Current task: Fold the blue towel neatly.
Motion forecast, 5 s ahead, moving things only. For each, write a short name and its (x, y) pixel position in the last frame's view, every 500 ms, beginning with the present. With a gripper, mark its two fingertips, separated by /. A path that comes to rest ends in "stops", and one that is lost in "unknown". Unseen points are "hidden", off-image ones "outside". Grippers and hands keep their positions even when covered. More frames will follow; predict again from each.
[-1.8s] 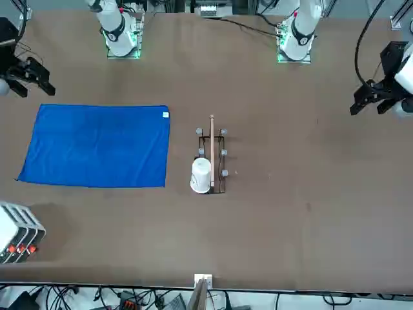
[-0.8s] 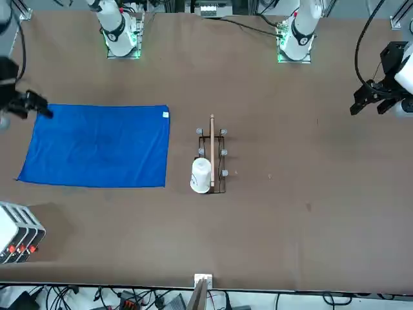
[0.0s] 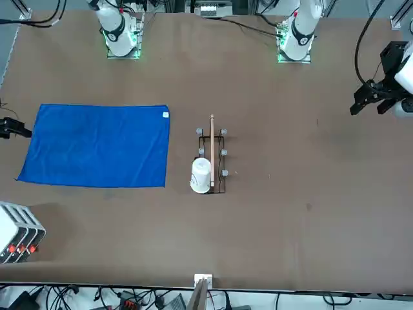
left gripper: (32, 136)/(9, 138) (32, 123)/(26, 123) (39, 114)/(34, 114) (43, 110)/(38, 110) (48, 115)/(43, 116) (48, 113)/(42, 115) (48, 112)/(44, 114) (49, 112)/(45, 114) (49, 112)/(46, 114) stops

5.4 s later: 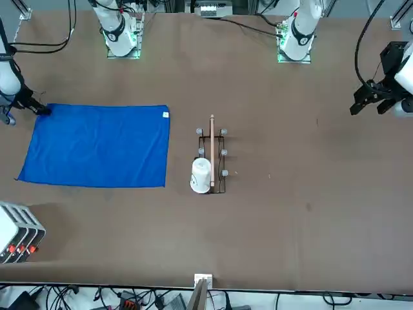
blue towel: (97, 147) (98, 147) (102, 148) (110, 149) (116, 150) (122, 150) (127, 149) (130, 147) stops
left gripper: (51, 112)/(50, 114) (53, 117)/(52, 119) (60, 124)/(59, 125) (76, 124)/(76, 126) (96, 125)/(95, 127) (119, 119)/(119, 121) (139, 110)/(139, 112) (155, 101)/(156, 103) (161, 102)/(162, 104) (166, 103)/(168, 104) (168, 104)/(169, 106)

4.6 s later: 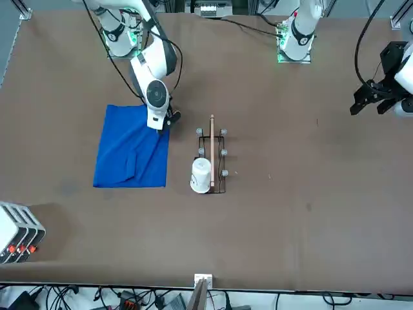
left gripper: (168, 103)/(169, 105) (168, 105)/(169, 106) (166, 105)/(169, 106) (165, 105)/(170, 107) (166, 106)/(173, 107) (163, 118)/(167, 121) (160, 142)/(158, 148) (156, 162)/(152, 167) (152, 172)/(146, 177) (150, 179)/(145, 183) (148, 180)/(144, 183)

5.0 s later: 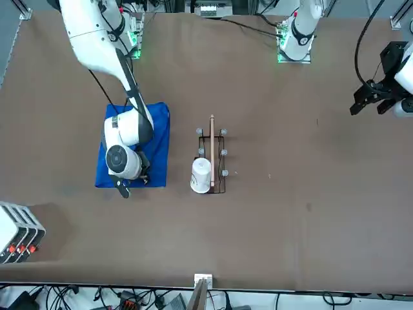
left gripper: (148, 180)/(144, 183) (148, 180)/(145, 183) (148, 180)/(145, 182) (148, 181)/(146, 182) (148, 180)/(146, 181) (149, 181)/(147, 183) (153, 182)/(151, 183) (169, 176)/(167, 177) (176, 178)/(174, 179) (176, 181)/(174, 183) (177, 181)/(174, 184)

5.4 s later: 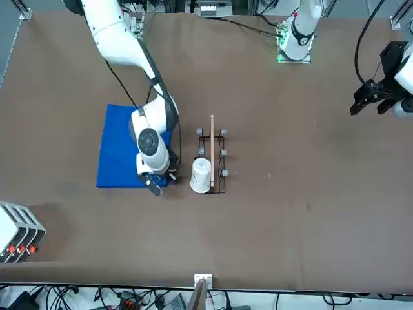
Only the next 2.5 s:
left gripper: (178, 181)/(174, 184) (178, 179)/(172, 183) (163, 168)/(159, 174) (123, 147)/(120, 156) (84, 136)/(63, 138) (64, 130)/(34, 129)

